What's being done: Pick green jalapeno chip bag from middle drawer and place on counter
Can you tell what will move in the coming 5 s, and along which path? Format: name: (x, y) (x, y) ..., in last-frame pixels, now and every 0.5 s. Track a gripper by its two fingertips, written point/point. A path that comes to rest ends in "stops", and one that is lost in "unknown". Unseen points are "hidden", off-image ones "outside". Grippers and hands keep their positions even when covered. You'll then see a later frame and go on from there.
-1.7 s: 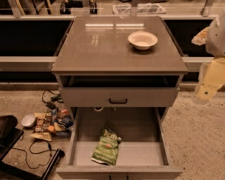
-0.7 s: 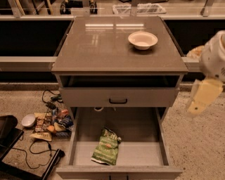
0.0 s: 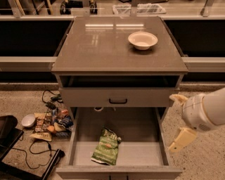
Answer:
green jalapeno chip bag: (106, 147) (106, 147) (106, 147) (106, 147) (106, 147) (106, 147) (106, 147) (106, 147) (106, 148) (105, 150) (105, 153)
robot gripper with yellow fingers: (170, 150)/(170, 97) (162, 148)/(166, 96) (144, 151)/(148, 104) (131, 157)/(136, 117) (123, 158)/(128, 120) (117, 155)/(122, 120) (111, 153)/(116, 122) (107, 154)/(112, 126) (105, 155)/(110, 131) (104, 154)/(107, 137) (103, 153)/(105, 142)

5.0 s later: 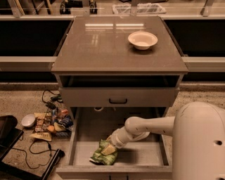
green jalapeno chip bag: (105, 153) (103, 145) (101, 137) (97, 119) (89, 91) (85, 80) (82, 68) (81, 54) (85, 39) (89, 37) (90, 35)
robot gripper with yellow fingers: (103, 153)/(105, 142) (101, 144)/(104, 133) (99, 135)/(102, 124) (95, 116)/(98, 105) (85, 87)/(90, 76) (81, 75)/(86, 64) (77, 63)/(83, 53) (75, 48)/(81, 39) (79, 33)/(85, 26) (85, 31)/(90, 25) (87, 29)/(91, 24)

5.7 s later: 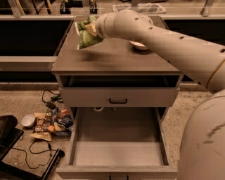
green jalapeno chip bag: (89, 33) (94, 44) stops
robot gripper with yellow fingers: (85, 27)/(90, 22) (79, 32)/(94, 18) (74, 37)/(97, 17) (83, 28)/(100, 8) (91, 18)/(104, 0) (105, 15)/(114, 0) (118, 16)/(125, 0) (131, 18)/(135, 0) (143, 19)/(145, 0) (157, 23)/(156, 0) (174, 33)/(172, 0)

